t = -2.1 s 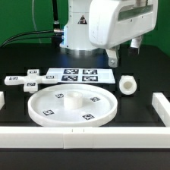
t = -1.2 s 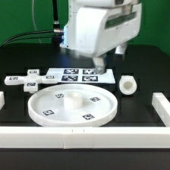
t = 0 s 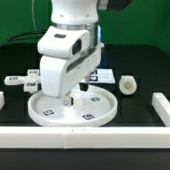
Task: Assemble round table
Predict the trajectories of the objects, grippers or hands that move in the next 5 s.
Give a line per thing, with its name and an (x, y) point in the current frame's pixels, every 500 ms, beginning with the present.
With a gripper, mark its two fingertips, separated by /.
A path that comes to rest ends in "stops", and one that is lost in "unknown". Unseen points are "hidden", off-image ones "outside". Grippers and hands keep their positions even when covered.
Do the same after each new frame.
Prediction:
white round tabletop: (73, 105) (73, 105) (73, 105) (73, 105) (89, 109) (97, 110) (105, 111) (108, 111) stops
gripper: (69, 102)/(82, 89) (66, 111)/(80, 97) (69, 108)/(77, 99) (68, 108)/(77, 99) (85, 112)/(91, 103) (93, 114)/(99, 104) (102, 115)/(107, 105) (106, 115)/(111, 105) (104, 117)/(112, 103) (101, 99)/(113, 87) (103, 86)/(118, 77)

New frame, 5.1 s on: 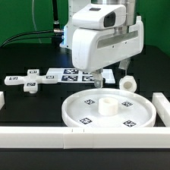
gripper: (103, 86)/(119, 77) (104, 83)/(130, 79) (112, 82)/(140, 81) (114, 83)/(141, 84) (115, 80)/(143, 81) (113, 80)/(140, 81) (113, 82)/(139, 83) (115, 87)/(141, 88) (120, 87)/(137, 88) (113, 72)/(130, 71) (114, 75)/(132, 74)

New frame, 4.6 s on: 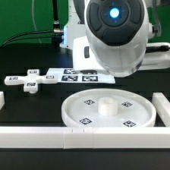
white cylindrical table leg: hidden hidden (125, 64) (123, 70) (118, 73) (115, 75) (114, 76) (112, 77) (110, 79) (110, 81) (110, 83)
gripper: (113, 71)/(131, 69) (114, 76)/(132, 74) (116, 67)/(135, 64) (111, 67)/(132, 63) (107, 71)/(129, 68) (102, 69)/(124, 66) (105, 69)/(126, 67) (101, 70)/(122, 68) (99, 72)/(120, 70) (100, 73)/(121, 71) (100, 78)/(120, 76)

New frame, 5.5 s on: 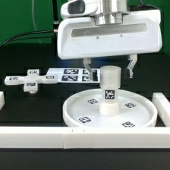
white round tabletop: (110, 112) (110, 112) (110, 112) (110, 112) (110, 112) (111, 112) (113, 112) stops
white cylindrical table leg: (110, 85) (110, 85) (110, 86) (110, 86) (110, 86) (110, 86) (111, 86) (112, 86) (113, 86) stops
gripper: (99, 80)/(123, 78) (93, 75)/(125, 72) (92, 68)/(125, 64) (94, 74)/(126, 70) (95, 79)/(124, 74) (100, 79)/(119, 76) (101, 78)/(121, 77) (104, 77)/(122, 78) (107, 76)/(119, 79) (114, 76)/(116, 81) (113, 74)/(119, 83)

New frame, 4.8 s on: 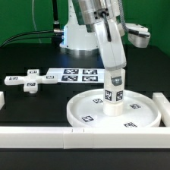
gripper: (114, 75)/(117, 82) (110, 75)/(123, 82) (107, 74)/(133, 78) (104, 77)/(135, 75) (104, 79)/(135, 73) (104, 81)/(131, 72) (112, 82)/(128, 72) (113, 84)/(120, 73) (118, 86)/(114, 75) (117, 85)/(111, 78) (116, 85)/(112, 78)

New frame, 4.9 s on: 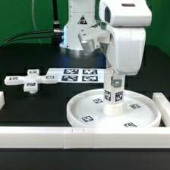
gripper: (116, 85)/(111, 78) (109, 84)/(115, 78) (107, 84)/(120, 78) (105, 82)/(123, 80) (104, 81)/(124, 82) (107, 80)/(123, 83) (111, 79)/(120, 85) (109, 78)/(124, 86) (103, 81)/(129, 85) (101, 82)/(133, 82) (101, 85)/(132, 80)

